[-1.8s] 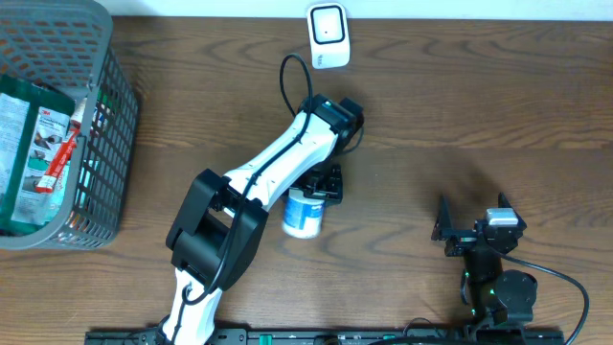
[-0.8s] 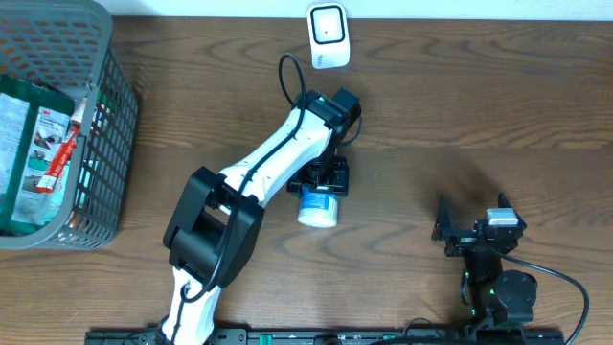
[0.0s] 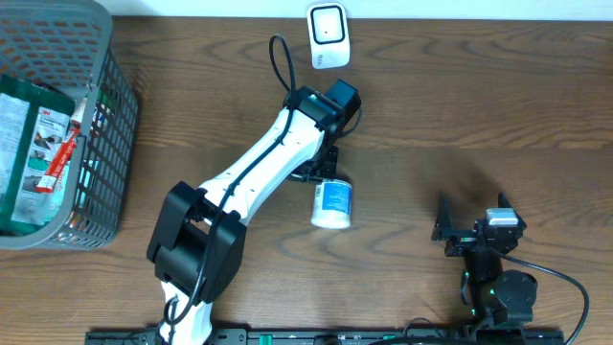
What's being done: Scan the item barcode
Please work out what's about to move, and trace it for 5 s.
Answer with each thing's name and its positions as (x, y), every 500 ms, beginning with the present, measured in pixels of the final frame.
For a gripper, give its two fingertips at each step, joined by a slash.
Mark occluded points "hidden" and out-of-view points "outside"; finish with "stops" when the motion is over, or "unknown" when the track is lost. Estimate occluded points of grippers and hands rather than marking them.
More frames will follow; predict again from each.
white tub with blue label: (332, 204) (332, 204) (334, 205) (337, 205) (341, 205) (347, 205) stops
robot's left gripper: (298, 178)/(305, 179) (303, 190)/(310, 191) (317, 196)/(324, 198) (308, 179)/(315, 180) (303, 195)/(310, 197) (292, 169)/(299, 169) (87, 39)/(127, 19) outside/(30, 55) (39, 98)/(81, 85) (62, 105)/(100, 98) (67, 111)/(102, 104)

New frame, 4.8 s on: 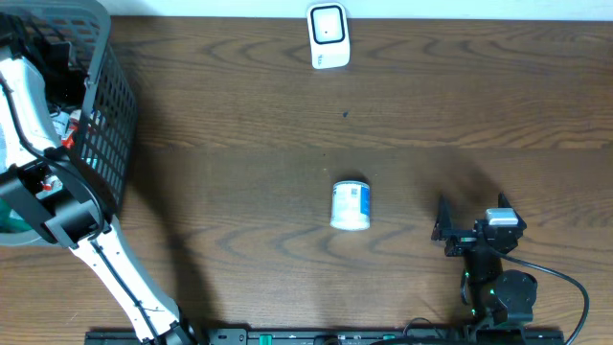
jar with green lid: (89, 112) (89, 112) (89, 112) hidden hidden hidden hidden (85, 73) (208, 79) (365, 145) (400, 183)
robot's left gripper: (66, 110)/(102, 103) (70, 108)/(105, 101) (24, 70)/(71, 58) (71, 109)/(109, 100) (80, 109)/(115, 102) (85, 119)/(119, 112) (85, 114)/(111, 107) outside/(21, 35) (212, 81)/(249, 79) (363, 143)/(395, 150) (386, 180)/(419, 186)

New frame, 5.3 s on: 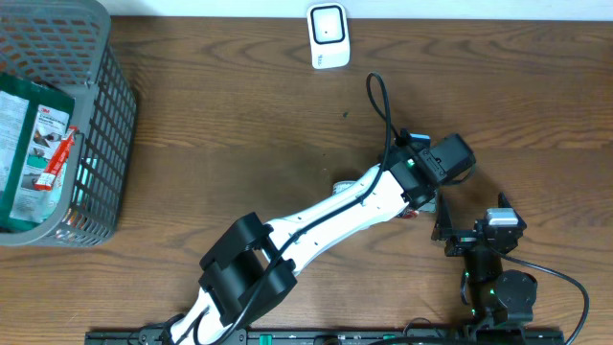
jar with green lid: (406, 195) (400, 198) (395, 201) stops
robot's left gripper: (388, 189)/(419, 193) (383, 195)/(413, 199) (379, 198)/(416, 203) (382, 174)/(422, 180) (193, 59)/(246, 42) outside/(15, 149) (31, 211)/(66, 184) (41, 213)/(77, 194) (57, 221)/(77, 209) (56, 210)/(74, 198) (51, 220)/(84, 198)

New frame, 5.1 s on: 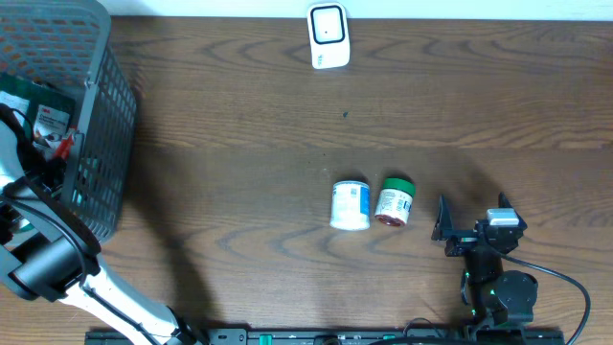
small orange packet: hidden hidden (41, 188) (101, 179) (166, 171) (230, 162) (242, 171) (249, 182) (253, 188) stops
robot's left gripper: (52, 222)/(85, 200) (52, 228)/(75, 214) (43, 193)/(47, 190) (33, 81)/(37, 77) (198, 102)/(203, 101) (229, 150)/(232, 149) (232, 173)/(235, 172) (247, 187)/(250, 186) (247, 186)/(253, 185) (249, 184)/(255, 183) (245, 188)/(264, 185)

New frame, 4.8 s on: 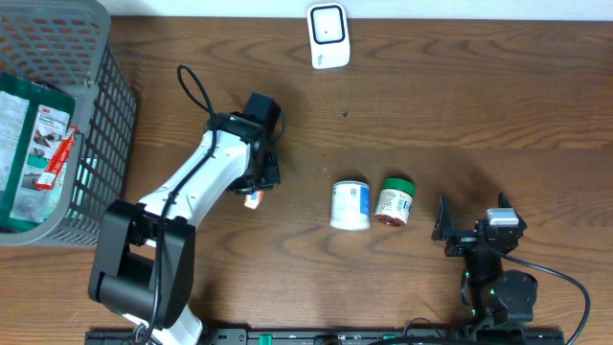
small orange packet: (256, 190) (258, 177) stops
robot's left gripper: (248, 187)/(260, 186) (240, 186)/(271, 181) (238, 183)/(273, 178) (203, 142)/(242, 132) (109, 117)/(148, 93) (51, 116)/(84, 85) (49, 117)/(80, 86) (31, 100)/(64, 68) (6, 147)/(41, 112) (48, 169)/(86, 146) (65, 164)/(85, 153)

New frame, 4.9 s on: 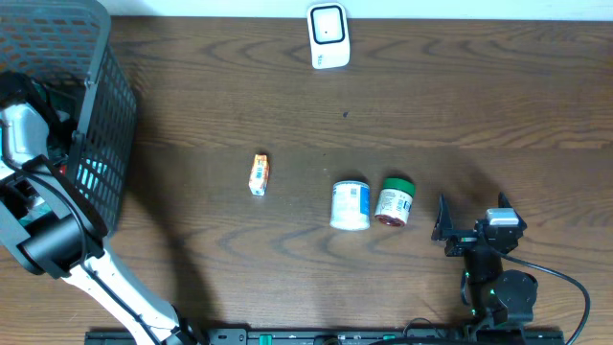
red stick sachet: (59, 155) (39, 135) (39, 122) (118, 141) (196, 159) (229, 168) stops
robot's left gripper: (62, 166)/(88, 151) (64, 149)/(65, 149) (23, 102)/(25, 100) (171, 114)/(173, 113) (224, 160)/(226, 160) (212, 173)/(236, 173) (191, 141)/(228, 136) (144, 135)/(186, 123) (74, 124)/(111, 96) (112, 132)/(147, 109) (75, 95)/(113, 70)

